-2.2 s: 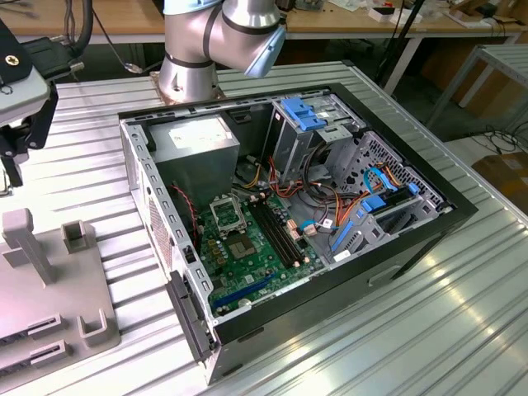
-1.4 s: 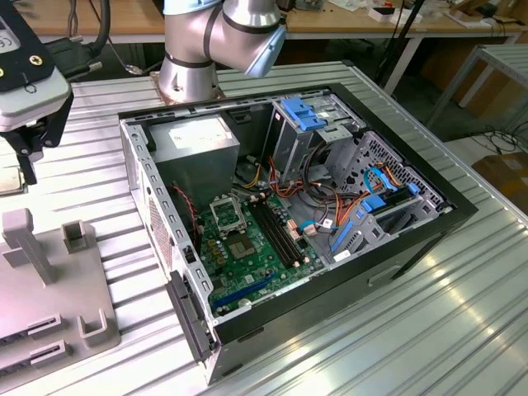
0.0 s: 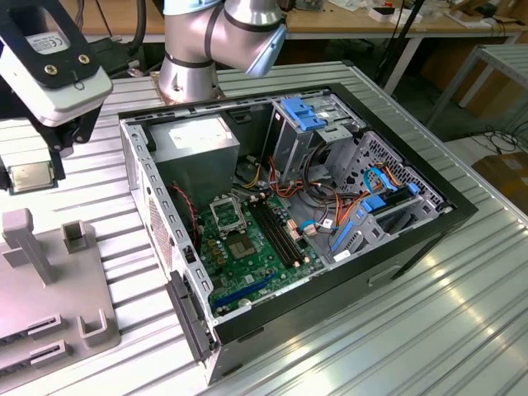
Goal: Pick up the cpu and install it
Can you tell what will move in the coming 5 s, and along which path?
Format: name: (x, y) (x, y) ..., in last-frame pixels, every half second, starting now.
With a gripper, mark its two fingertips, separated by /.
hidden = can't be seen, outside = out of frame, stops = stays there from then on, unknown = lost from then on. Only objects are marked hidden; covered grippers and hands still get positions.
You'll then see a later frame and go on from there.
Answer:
silver square CPU chip: (32, 177) (40, 175) (49, 174) (59, 172) (65, 172) (71, 171) (78, 170) (86, 169) (100, 167) (115, 164) (130, 162)
gripper: (57, 172)/(10, 180) (65, 171)/(19, 178) (72, 170)/(27, 177) (80, 169)/(36, 175) (87, 167)/(43, 174) (92, 167)/(48, 173) (99, 166)/(56, 173) (106, 165)/(64, 172) (113, 164)/(72, 171) (133, 161)/(94, 168) (149, 159)/(112, 165)

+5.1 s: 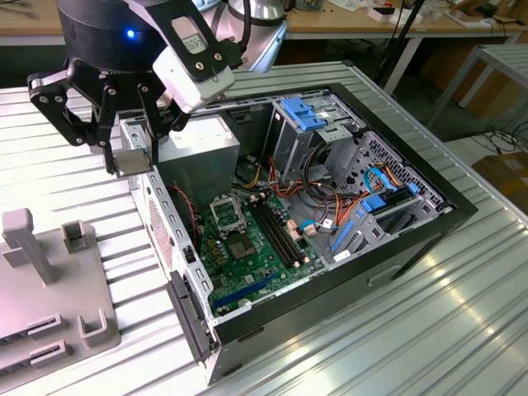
silver square CPU chip: (133, 162) (141, 161) (149, 160) (159, 158) (172, 156) (184, 155) (197, 153) (209, 151) (219, 149) (227, 148) (235, 147)
gripper: (150, 159)/(113, 165) (156, 158)/(120, 165) (166, 157)/(130, 163) (174, 156)/(139, 162) (184, 154)/(150, 160) (197, 152)/(165, 158) (209, 150)/(178, 156) (221, 148)/(191, 154) (231, 147)/(202, 152) (241, 145)/(213, 150) (249, 144)/(222, 149)

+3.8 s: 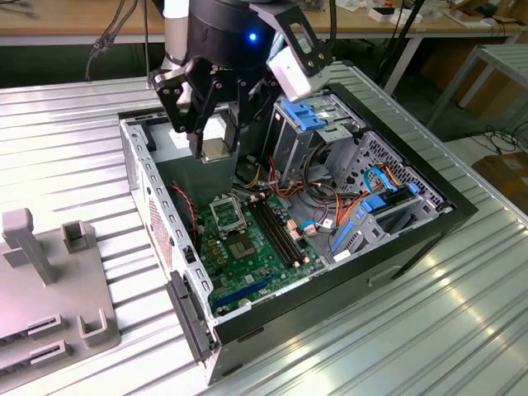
silver square CPU chip: (215, 149) (224, 148) (232, 147) (240, 146) (248, 145) (250, 146) (250, 147) (251, 149) stops
gripper: (227, 147)/(197, 152) (238, 146)/(209, 151) (246, 144)/(218, 149) (254, 143)/(227, 148) (259, 142)/(232, 147) (260, 142)/(233, 147) (260, 144)/(233, 148) (261, 145)/(234, 150) (261, 148)/(234, 153) stops

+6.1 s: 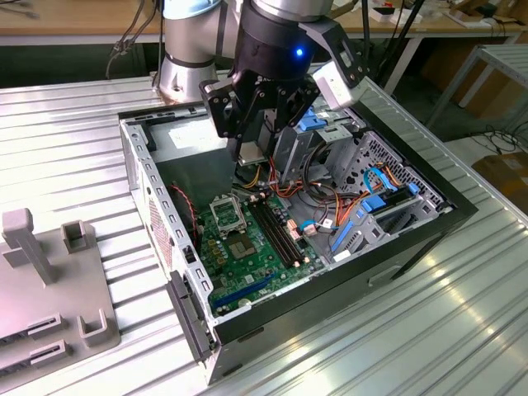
silver square CPU chip: (251, 153) (252, 156) (253, 159) (253, 161) (253, 162) (253, 162) (253, 163) stops
gripper: (261, 151)/(234, 156) (261, 153)/(235, 158) (262, 156)/(236, 161) (263, 158)/(237, 163) (263, 159)/(237, 164) (263, 160)/(237, 165) (263, 161)/(237, 166) stops

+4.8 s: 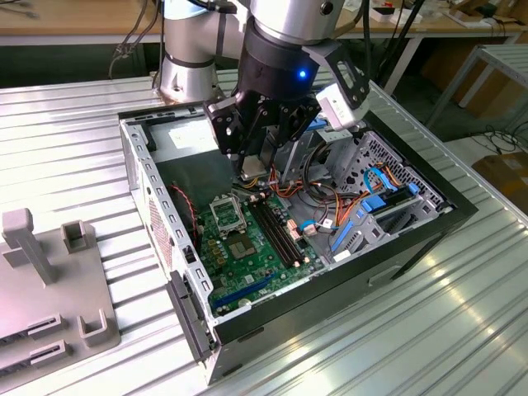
silver square CPU chip: (253, 167) (253, 167) (253, 167) (253, 167) (253, 167) (255, 175) (256, 182) (258, 187) (258, 192) (257, 196) (256, 199)
gripper: (263, 164)/(237, 170) (263, 164)/(237, 170) (263, 165)/(237, 170) (263, 165)/(237, 170) (262, 165)/(237, 171) (262, 171)/(237, 177) (264, 176)/(240, 183) (265, 181)/(241, 188) (266, 187)/(243, 194) (264, 193)/(242, 200) (263, 196)/(241, 203)

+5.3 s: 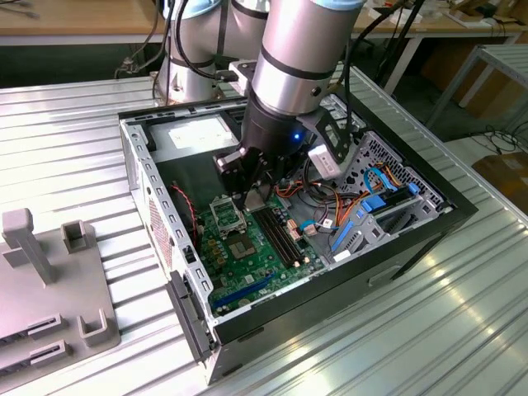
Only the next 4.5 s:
silver square CPU chip: (255, 200) (249, 210) (247, 214) (246, 216) (245, 217) (245, 220) (244, 224) (244, 227) (243, 230) (243, 233)
gripper: (261, 197)/(239, 204) (258, 206)/(236, 212) (255, 210)/(233, 217) (253, 214)/(232, 221) (253, 216)/(232, 222) (253, 217)/(232, 223) (252, 220)/(231, 227) (252, 223)/(231, 230) (251, 226)/(230, 233) (250, 229)/(230, 236)

